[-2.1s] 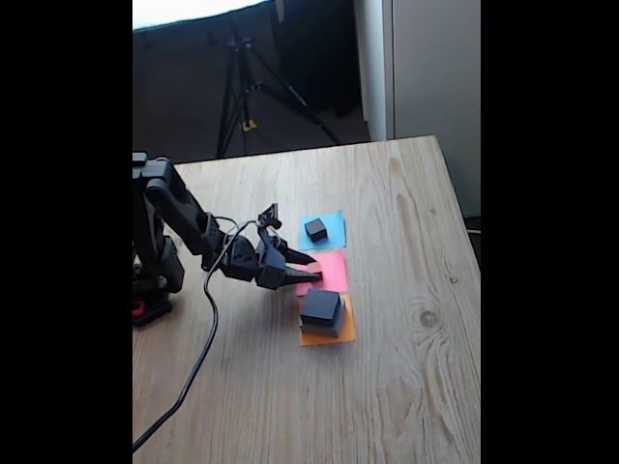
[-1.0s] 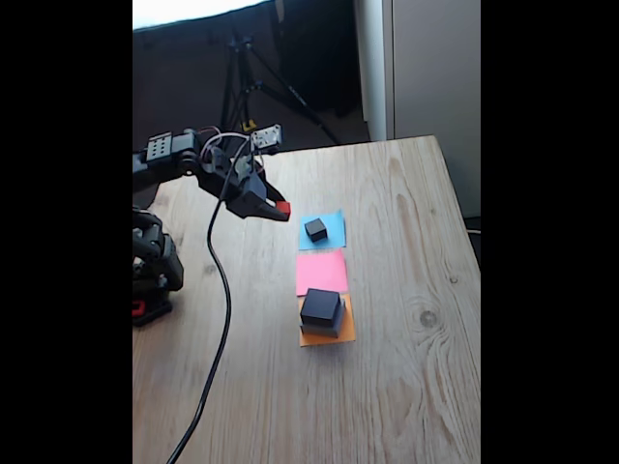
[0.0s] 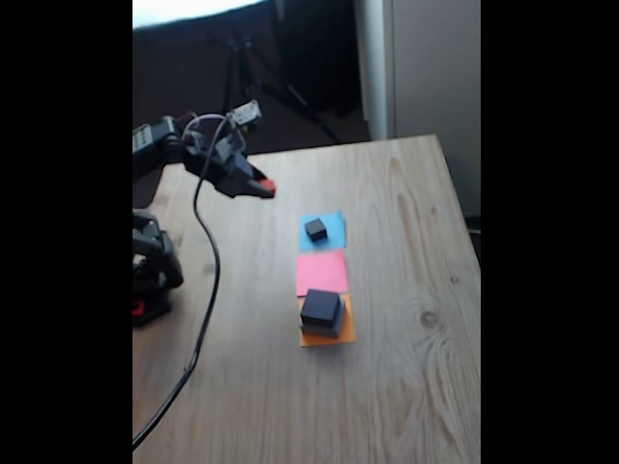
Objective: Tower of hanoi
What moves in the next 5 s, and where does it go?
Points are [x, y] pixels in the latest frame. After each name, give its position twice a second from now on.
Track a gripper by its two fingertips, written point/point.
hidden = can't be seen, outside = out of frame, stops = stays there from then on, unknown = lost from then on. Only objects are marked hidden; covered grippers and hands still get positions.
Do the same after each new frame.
small red cube: [267, 188] [304, 204] [307, 210] [311, 215] [313, 219] stops
black robot gripper: [273, 195]/[268, 181] [311, 211]/[305, 199] [316, 216]/[308, 204] [320, 221]/[312, 210] [322, 224]/[314, 212] [320, 225]/[311, 210] [322, 223]/[309, 204] [320, 200]/[309, 183] [267, 198]/[265, 191] [267, 225]/[270, 209] [266, 252]/[275, 227]

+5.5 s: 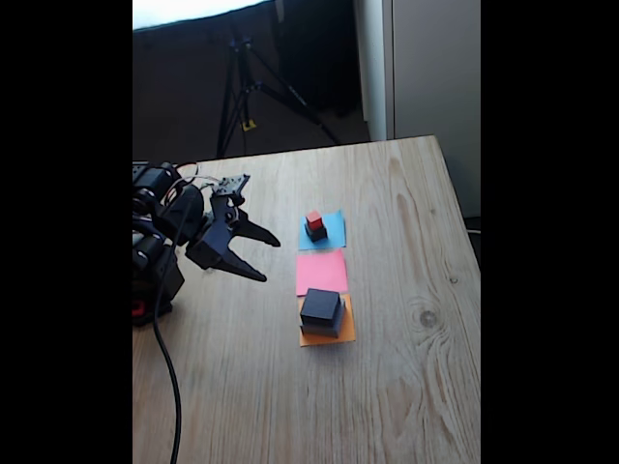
black robot gripper: [266, 279]/[280, 245] [293, 306]/[305, 270] [301, 313]/[311, 271] [297, 319]/[307, 268] [297, 325]/[307, 274] [304, 329]/[314, 278] [310, 331]/[319, 281] [312, 328]/[322, 282] [314, 325]/[324, 284] [316, 322]/[325, 286] [314, 318]/[323, 283]

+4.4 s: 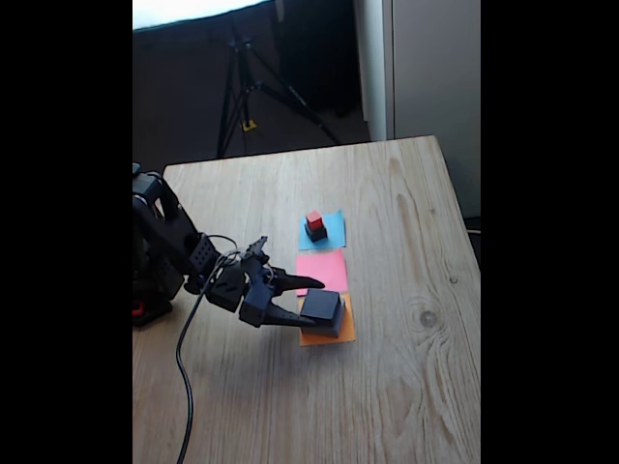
large black square block: [320, 307] [320, 303] [319, 299] [318, 293] [302, 252] [260, 193] [253, 189] [277, 221] [302, 253] [311, 264] [316, 268]
black robot gripper: [316, 323]/[325, 286] [315, 319]/[323, 284] [313, 315]/[322, 281] [311, 308]/[320, 276] [297, 267]/[303, 235] [256, 208]/[262, 177] [250, 203]/[255, 174] [276, 234]/[277, 207] [302, 265]/[299, 241] [311, 276]/[308, 251] [315, 281]/[312, 254]

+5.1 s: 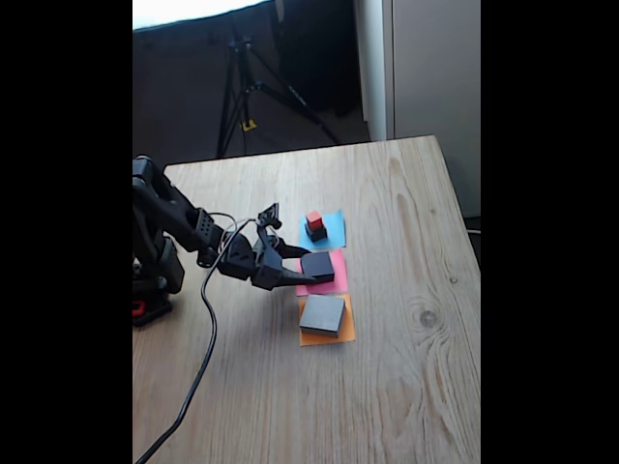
black robot gripper: [316, 281]/[312, 254] [316, 284]/[313, 257] [315, 285]/[312, 254] [316, 269]/[315, 249] [292, 250]/[291, 245] [245, 200]/[243, 193] [224, 190]/[221, 182] [247, 204]/[239, 188] [279, 216]/[264, 194] [294, 220]/[280, 197] [309, 227]/[293, 204]

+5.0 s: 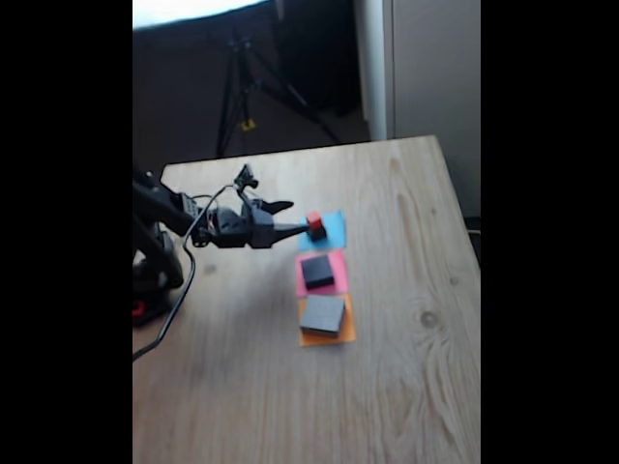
small red cube: [313, 220] [313, 220] [313, 220] [313, 220] [313, 220] [313, 220] [313, 220] [314, 220] [315, 217] [315, 206] [306, 187]
black robot gripper: [309, 227]/[293, 204] [318, 226]/[301, 203] [325, 224]/[307, 203] [328, 222]/[309, 202] [329, 223]/[314, 206] [328, 223]/[318, 209] [328, 223]/[319, 212] [326, 224]/[319, 212] [326, 221]/[319, 209] [325, 210]/[319, 199] [315, 194]/[310, 180]

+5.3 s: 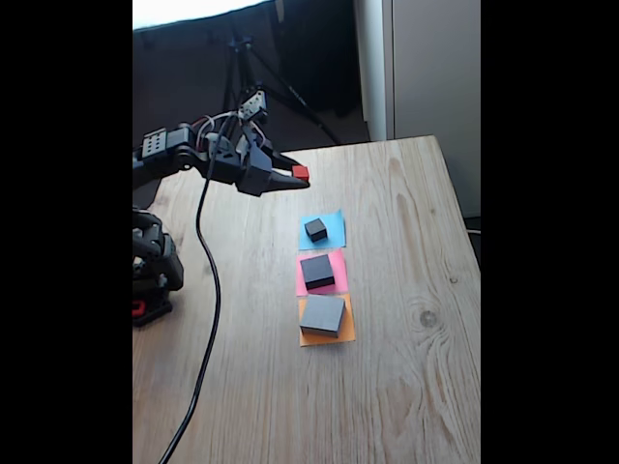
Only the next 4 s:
small red cube: [301, 175] [260, 177] [284, 244] [301, 280] [309, 294] [315, 301] [318, 301] [317, 302] [319, 306]
black robot gripper: [309, 185]/[306, 169] [268, 190]/[270, 175] [289, 258]/[293, 243] [308, 292]/[311, 276] [315, 306]/[319, 289] [322, 312]/[327, 296] stops

